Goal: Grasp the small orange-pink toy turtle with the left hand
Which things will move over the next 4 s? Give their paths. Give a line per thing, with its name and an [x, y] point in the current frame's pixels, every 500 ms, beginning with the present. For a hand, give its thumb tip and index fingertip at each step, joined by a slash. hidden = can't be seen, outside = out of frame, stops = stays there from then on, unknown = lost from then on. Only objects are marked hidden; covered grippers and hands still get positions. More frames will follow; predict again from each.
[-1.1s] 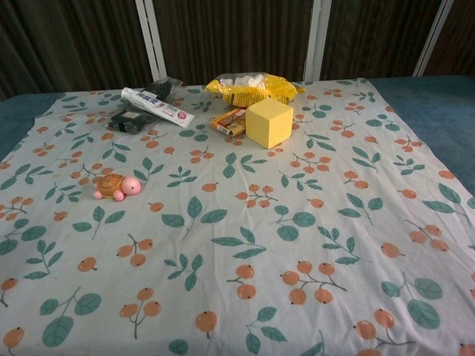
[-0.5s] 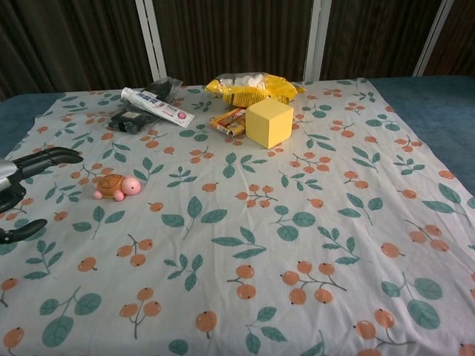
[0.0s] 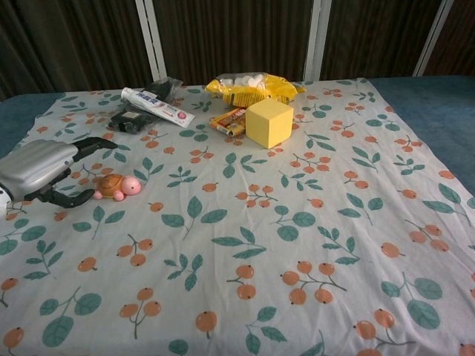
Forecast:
orange-pink toy turtle: [117, 187] [116, 187] [115, 185] [119, 183] [130, 184] [130, 183] [127, 181] [115, 184] [118, 188]
left robot hand: [94, 191]/[117, 146] [100, 191]/[115, 167] [100, 190]/[111, 174] [99, 189]/[116, 166] [102, 197]/[128, 155] [116, 193]/[138, 165] [124, 190]/[142, 175] [122, 192]/[128, 184] [120, 193]/[144, 155]

